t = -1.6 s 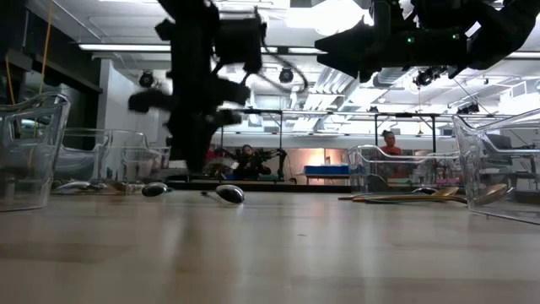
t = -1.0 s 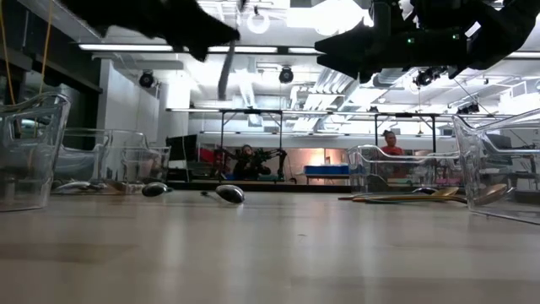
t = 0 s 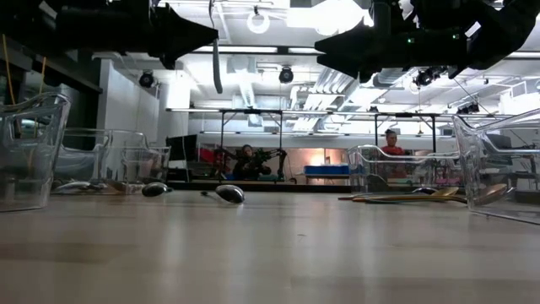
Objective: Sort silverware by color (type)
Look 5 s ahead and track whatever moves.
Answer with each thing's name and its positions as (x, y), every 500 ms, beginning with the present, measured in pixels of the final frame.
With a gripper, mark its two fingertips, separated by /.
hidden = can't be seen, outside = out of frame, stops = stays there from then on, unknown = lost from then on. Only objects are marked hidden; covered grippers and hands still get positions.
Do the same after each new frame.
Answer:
robot's left gripper: (218, 36)/(218, 36) (212, 28)/(212, 28) (90, 4)/(90, 4) outside outside outside outside outside outside outside outside
robot's right gripper: (315, 48)/(316, 60) (315, 48)/(316, 59) (315, 42)/(316, 54) (315, 38)/(317, 49) (316, 32)/(317, 43) (316, 32)/(317, 43) (316, 32)/(317, 43) (316, 32)/(317, 43) (316, 35)/(317, 46) (316, 36)/(317, 47) (315, 46)/(316, 55)

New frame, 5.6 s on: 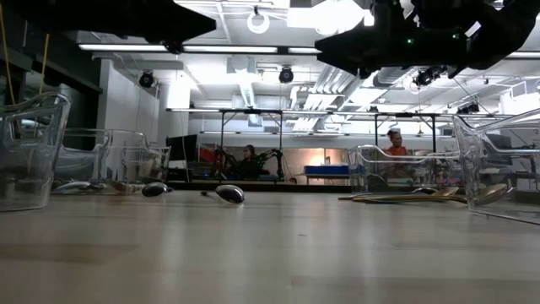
gold spoon: (407, 195) (407, 195) (407, 195) (407, 195) (407, 195) (407, 195) (407, 195) (407, 195) (408, 195) (407, 179) (391, 144)
robot's right gripper: (315, 47)/(316, 57) (315, 53)/(316, 64) (316, 63)/(316, 73) (355, 139)/(359, 140) (403, 192)/(393, 186) (399, 191)/(393, 188) (402, 194)/(398, 190) (404, 201)/(400, 197) (404, 200)/(403, 199) (403, 184)/(403, 184) (358, 136)/(358, 136)

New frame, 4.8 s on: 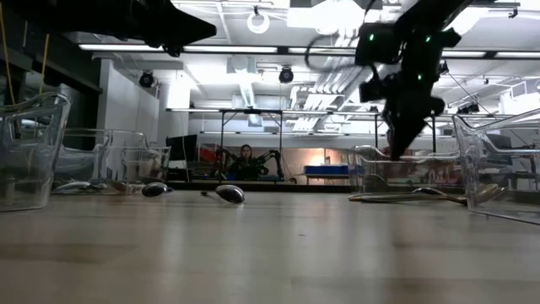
gold spoon: (403, 159) (373, 123) (343, 87) (312, 51) (312, 51) (322, 81) (335, 102) (364, 107) (403, 125) (411, 152) (409, 176)
robot's left gripper: (216, 31)/(216, 31) (217, 24)/(217, 24) (218, 6)/(218, 6) (218, 7)/(218, 7) (218, 9)/(218, 8) (218, 12)/(218, 12) stops
robot's right gripper: (393, 159)/(393, 159) (320, 98)/(320, 98) (309, 49)/(309, 49) (308, 38)/(308, 38) (309, 38)/(309, 38) (312, 74)/(312, 74) (315, 91)/(315, 91) (363, 120)/(363, 120) (405, 121)/(405, 121) (408, 159)/(408, 158) (403, 178)/(403, 178)

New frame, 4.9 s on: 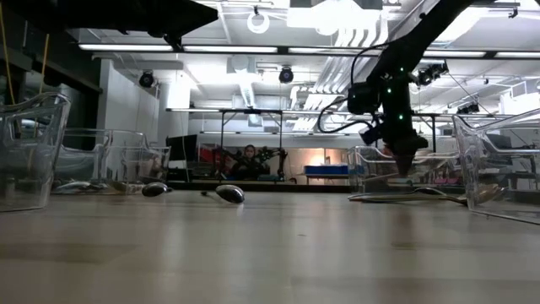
gold spoon: (409, 175) (408, 183) stops
robot's right gripper: (404, 175)/(404, 175) (401, 185)/(401, 185) (401, 185)/(401, 185) (401, 185)/(400, 185) (402, 186)/(399, 184) (403, 187)/(398, 183) (410, 175)/(405, 170) (370, 96)/(372, 96) (362, 51)/(365, 54) (328, 48)/(327, 56) (302, 50)/(295, 59)

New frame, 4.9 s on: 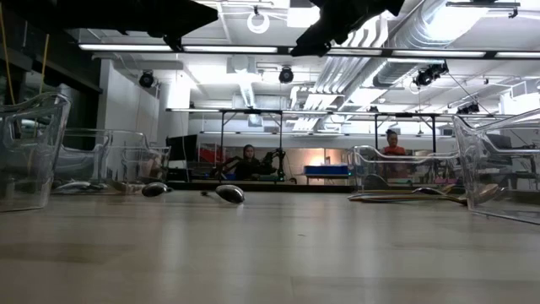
robot's right gripper: (299, 44)/(293, 54) (326, 77)/(321, 85) (343, 93)/(340, 99) (389, 148)/(385, 149) (399, 193)/(394, 187) (397, 195)/(393, 191) (399, 197)/(395, 196) (387, 195)/(383, 192) (384, 192)/(381, 187) (384, 197)/(381, 192) (390, 202)/(388, 198)

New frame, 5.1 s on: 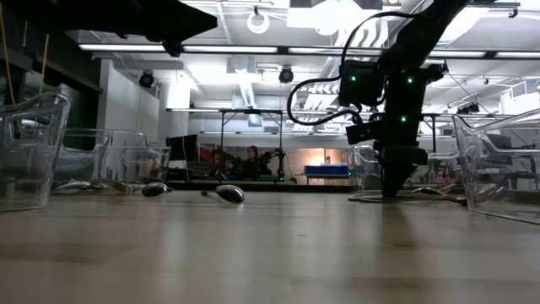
gold spoon: (429, 198) (426, 196) (424, 195) (387, 150) (345, 111) (326, 89) (323, 82) (320, 75) (357, 99) (390, 123) (407, 149)
robot's left gripper: (217, 23)/(217, 23) (217, 23)/(217, 23) (217, 23)/(217, 23) (217, 24)/(217, 24) (219, 17)/(219, 17) (247, 52)/(247, 52) (245, 57)/(245, 57) stops
robot's right gripper: (390, 202)/(389, 200) (390, 202)/(390, 201) (381, 193)/(381, 193) (354, 135)/(354, 135) (324, 67)/(324, 67) (313, 55)/(313, 55) (310, 59)/(310, 59) (308, 46)/(308, 46) (339, 68)/(339, 68) (378, 124)/(378, 124) (392, 147)/(392, 147)

